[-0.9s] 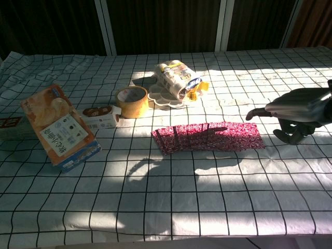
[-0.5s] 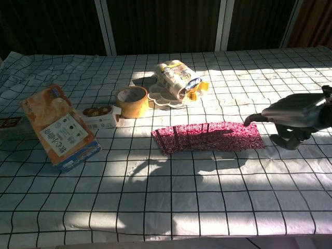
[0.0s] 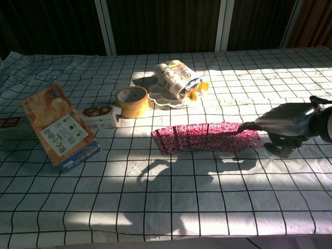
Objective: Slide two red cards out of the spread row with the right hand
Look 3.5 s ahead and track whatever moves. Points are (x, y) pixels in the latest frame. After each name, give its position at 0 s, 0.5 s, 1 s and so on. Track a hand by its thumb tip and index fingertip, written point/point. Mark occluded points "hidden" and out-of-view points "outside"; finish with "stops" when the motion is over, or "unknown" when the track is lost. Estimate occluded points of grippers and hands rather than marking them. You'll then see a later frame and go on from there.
red patterned playing card: (248, 135) (266, 139) (286, 150) (295, 160) stops
red patterned playing card: (245, 136) (245, 136) (245, 136) (245, 136) (247, 136) (256, 132) (274, 127) (283, 125)
right robot hand: (265, 145)/(239, 132) (285, 151)/(255, 137) (306, 159)/(271, 144) (294, 147)/(263, 135) (271, 141)/(246, 130) (282, 140)/(257, 128) (302, 134)/(277, 122) outside

